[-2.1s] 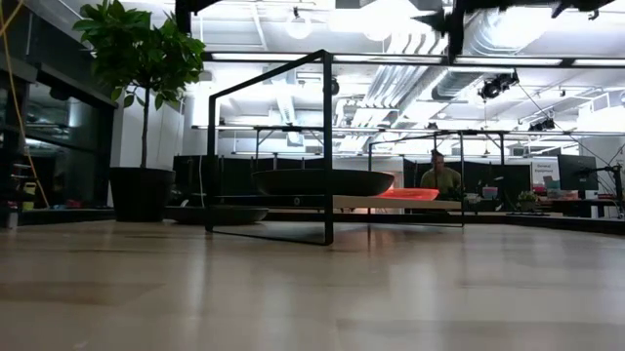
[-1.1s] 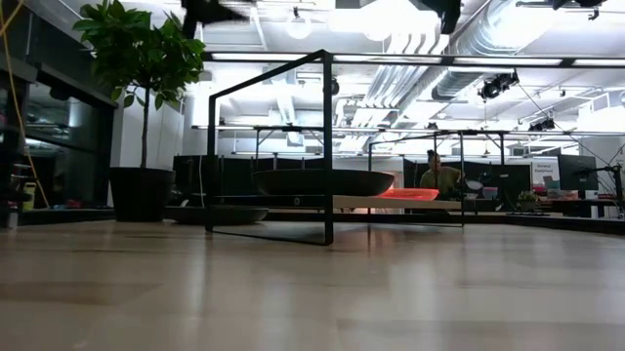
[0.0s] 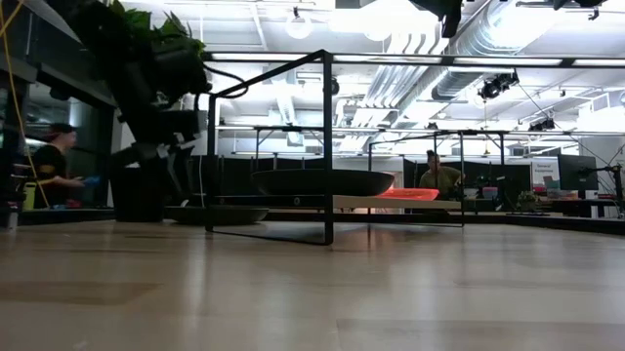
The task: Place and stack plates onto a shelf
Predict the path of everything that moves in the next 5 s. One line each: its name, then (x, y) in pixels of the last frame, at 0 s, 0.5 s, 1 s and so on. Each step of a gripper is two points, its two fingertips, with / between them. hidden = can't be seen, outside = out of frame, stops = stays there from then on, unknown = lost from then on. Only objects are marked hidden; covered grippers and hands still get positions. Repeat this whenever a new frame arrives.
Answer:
dark brown plate: (216, 214) (216, 214) (210, 211) (264, 101) (289, 89) (314, 76) (335, 63) (351, 50) (362, 59) (333, 119) (324, 154)
robot's left gripper: (196, 181)/(189, 186) (198, 206)/(191, 212) (204, 201)/(204, 201) (262, 90)/(262, 90) (299, 6)/(299, 6) (304, 51)/(304, 51) (306, 53)/(306, 53) (312, 43)/(308, 47) outside outside outside
robot's right gripper: outside outside outside outside outside/(399, 0) (387, 30)/(392, 58) (380, 56)/(385, 74) (389, 74)/(389, 74) (413, 87)/(413, 87) (379, 126)/(379, 126) (372, 147)/(372, 147)

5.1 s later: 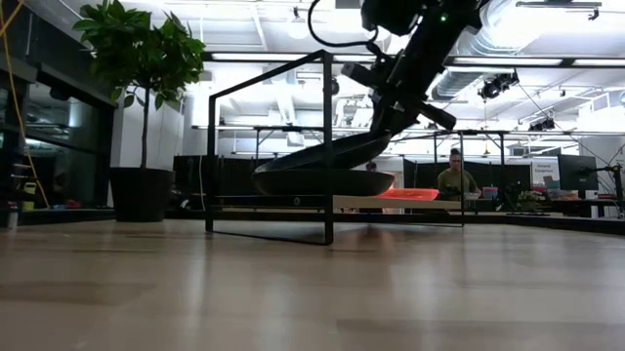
dark brown plate: (323, 158) (321, 161) (322, 164) (322, 167) stops
robot's left gripper: outside outside outside outside outside (166, 26)/(153, 5) (32, 157)/outside outside outside outside (273, 73)/(273, 73)
robot's right gripper: (373, 148)/(373, 148) (364, 144)/(372, 148) (379, 126)/(400, 138) (454, 124)/(473, 142) (416, 36)/(421, 67) (415, 35)/(420, 66) (413, 41)/(419, 71) (414, 48)/(420, 77) stops

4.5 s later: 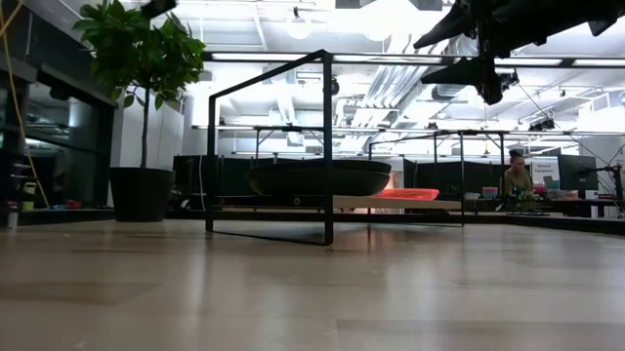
dark green plate: hidden (302, 126) (311, 132) (312, 133) (313, 134) (314, 142) (316, 156) (317, 163) stops
robot's left gripper: outside (273, 73)/(273, 73) (292, 121)/(292, 121) (292, 120)/(292, 120) (293, 120)/(293, 120) (289, 132)/(289, 132) (294, 137)/(295, 136) (294, 136)/(298, 132) (311, 42)/(316, 31) outside outside

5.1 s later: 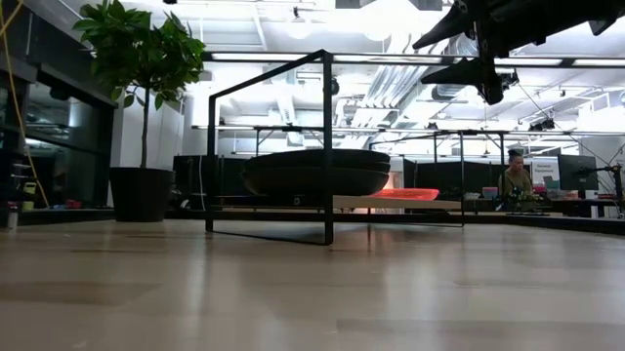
robot's left gripper: outside outside outside outside outside (166, 68)/(166, 67) stops
robot's right gripper: (414, 50)/(422, 79) (414, 49)/(421, 79) (414, 48)/(421, 78) (412, 38)/(418, 69) (412, 37)/(418, 68) (422, 15)/(421, 52) (495, 18)/(489, 39) (512, 18)/(512, 19) (509, 22)/(509, 22) (499, 79)/(499, 79) (500, 82)/(500, 82)

